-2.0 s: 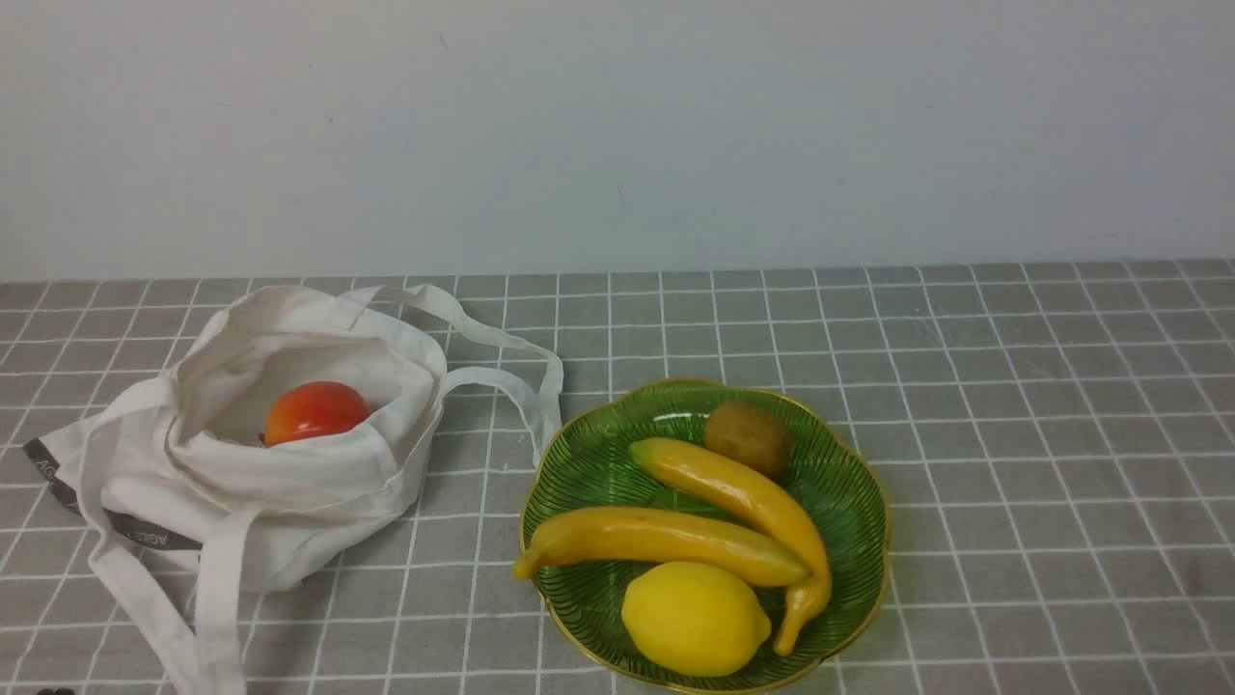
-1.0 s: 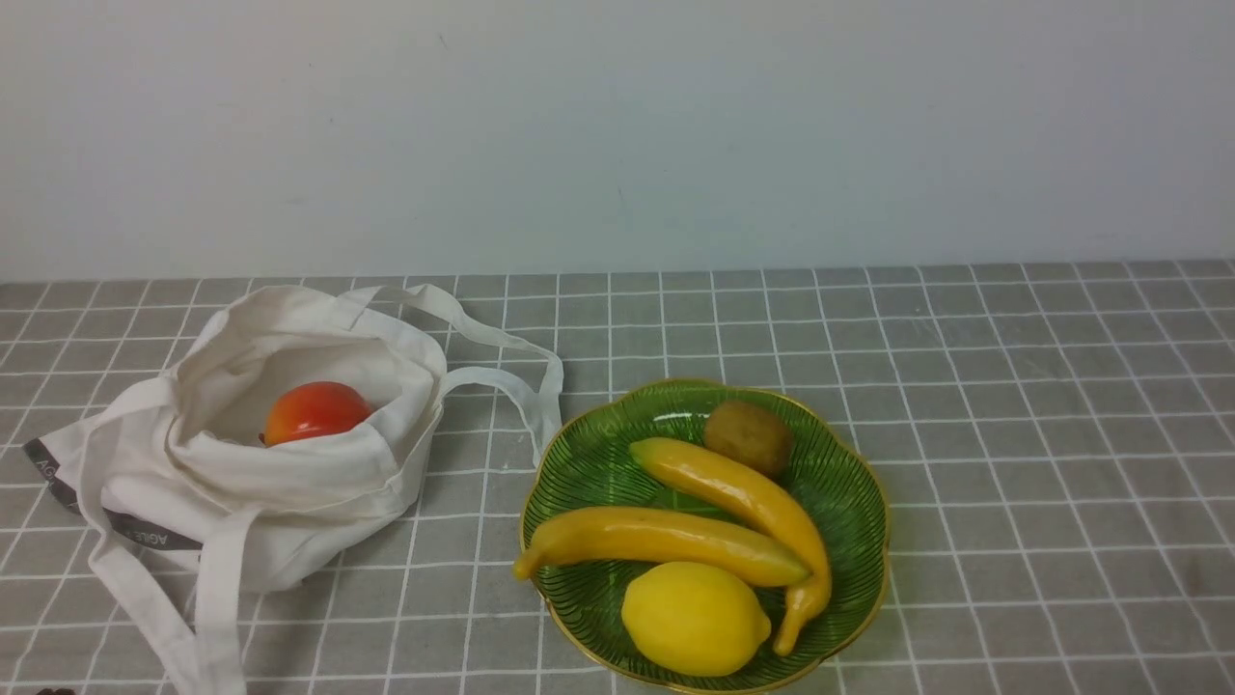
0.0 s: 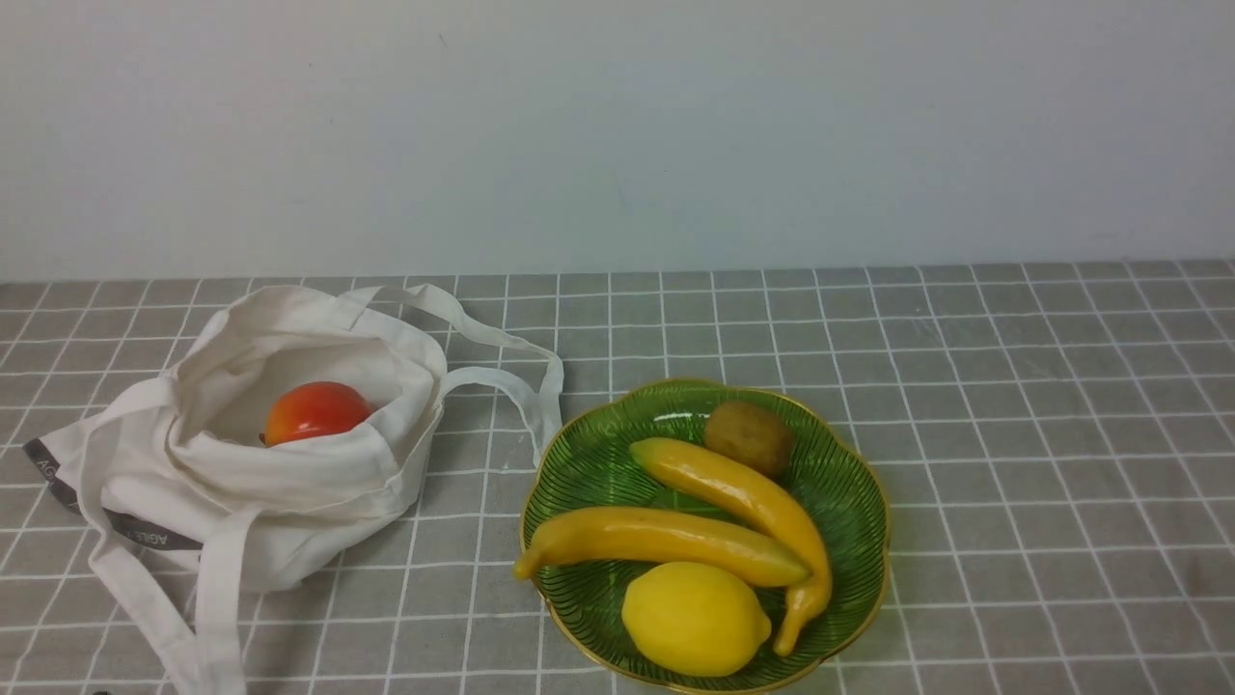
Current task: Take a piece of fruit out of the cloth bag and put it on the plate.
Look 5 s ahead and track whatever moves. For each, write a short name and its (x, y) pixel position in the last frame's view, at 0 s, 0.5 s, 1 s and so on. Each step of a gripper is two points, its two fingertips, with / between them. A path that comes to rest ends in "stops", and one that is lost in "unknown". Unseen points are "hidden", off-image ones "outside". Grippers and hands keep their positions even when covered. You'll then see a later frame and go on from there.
red round fruit: (318, 427) (318, 427) (318, 427) (318, 427) (318, 425) (317, 423) (316, 421) (325, 278) (598, 437) (660, 454) (620, 457)
robot's left gripper: outside (201, 692)/(201, 692) (274, 588)/(274, 588) (186, 476)/(194, 475) (228, 378)/(315, 374) (274, 420)/(367, 423) (277, 402)/(357, 406) (229, 219)/(326, 214) (567, 417)/(644, 441) (629, 424)/(703, 454) (638, 391)/(719, 422)

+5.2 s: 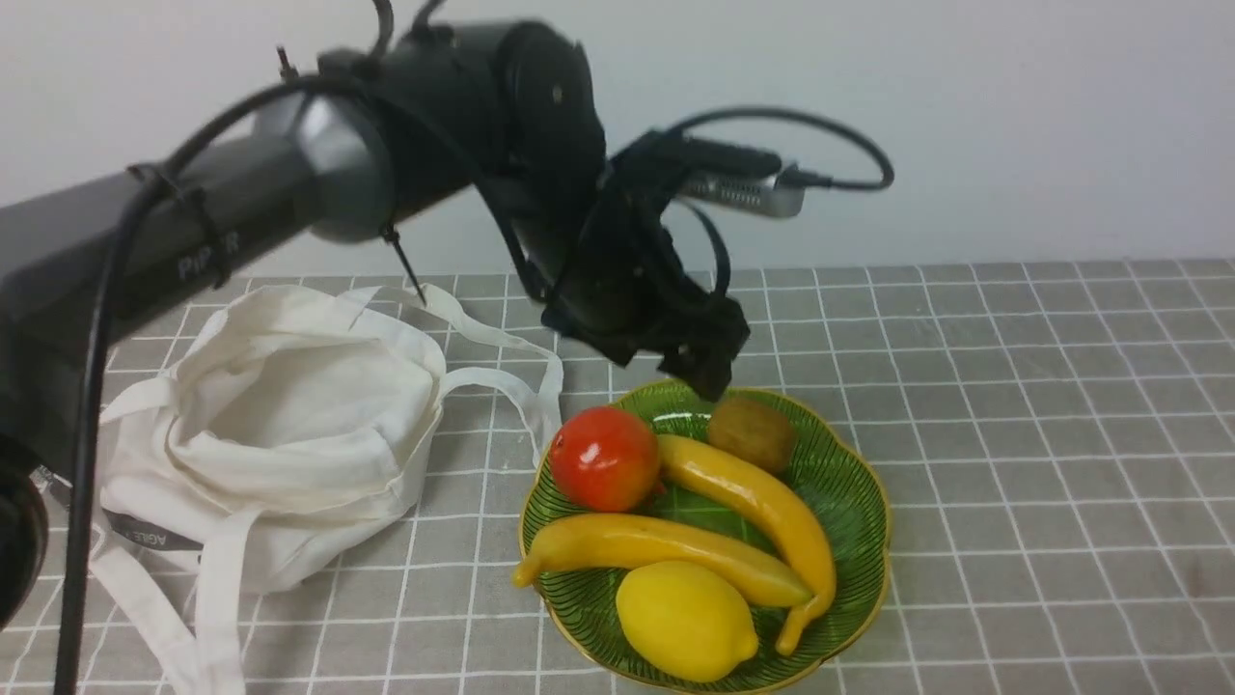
robot's left gripper: (638, 358)/(715, 390) (647, 180)/(648, 181) (377, 374)/(377, 374) (256, 592)/(256, 592) outside (233, 686)/(233, 686) (107, 690)/(107, 690) outside stops

